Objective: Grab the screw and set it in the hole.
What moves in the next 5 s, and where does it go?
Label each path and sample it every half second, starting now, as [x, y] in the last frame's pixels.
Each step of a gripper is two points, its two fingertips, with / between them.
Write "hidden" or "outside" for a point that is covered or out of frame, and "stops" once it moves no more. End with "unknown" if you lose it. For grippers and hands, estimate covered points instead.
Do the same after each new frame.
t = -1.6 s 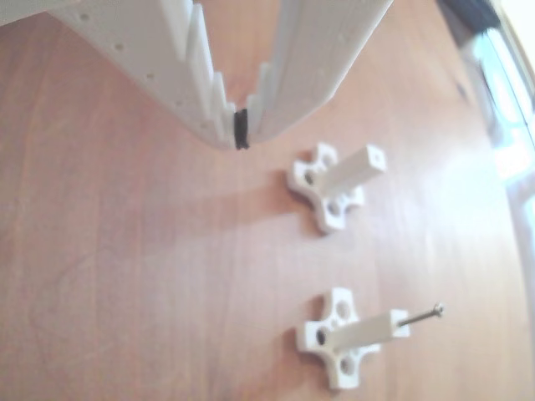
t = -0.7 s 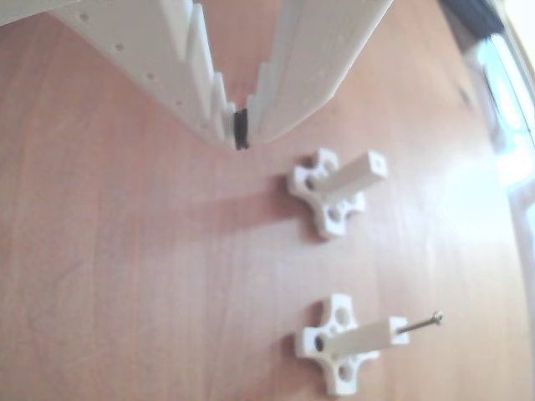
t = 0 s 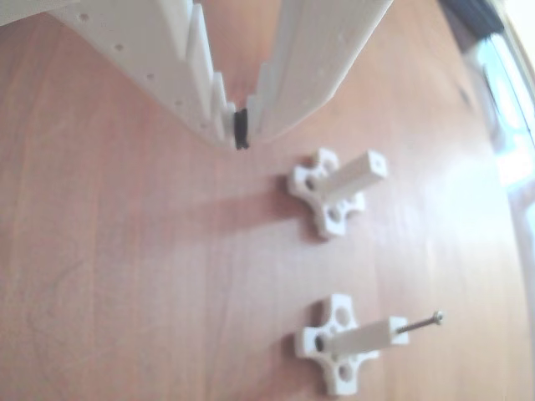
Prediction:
silver screw: [420, 324] [416, 314] [412, 303] [374, 297] [339, 266] [299, 230] [285, 201] [295, 174] [285, 162] [290, 151] [288, 145]
white gripper: [239, 148]/[246, 147] [239, 149]/[246, 148] [239, 150]/[246, 149] [240, 152]/[293, 154] [240, 153]/[341, 155] [240, 152]/[355, 153] stops

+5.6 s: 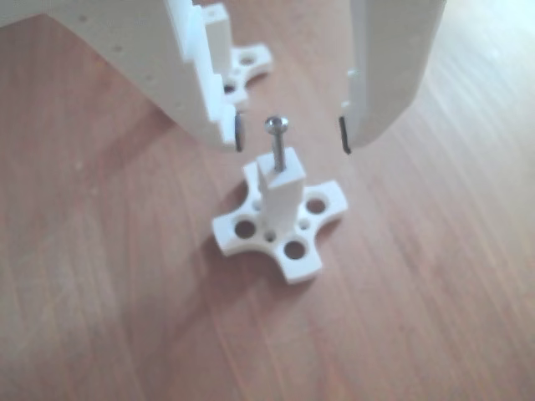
silver screw: [278, 142] [268, 134] [267, 129] [267, 129] [264, 131] [260, 132] [252, 134] [246, 134] stops
white gripper: [240, 150]/[348, 152] [240, 150]/[324, 153] [240, 150]/[319, 153] [240, 150]/[298, 152] [240, 150]/[291, 152] [240, 150]/[277, 152] [240, 151]/[262, 151] [240, 151]/[255, 151] stops

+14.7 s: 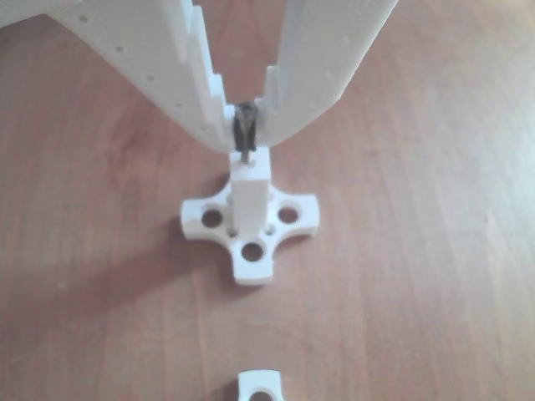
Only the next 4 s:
silver screw: [246, 132] [246, 132] [255, 116] [267, 105] [281, 115] [301, 161] [390, 151] [424, 135] [394, 145]
white gripper: [240, 151]/[254, 150] [240, 151]/[254, 150] [240, 150]/[277, 150] [240, 149]/[318, 150] [239, 150]/[358, 151] [240, 149]/[284, 151] [239, 149]/[246, 148] stops

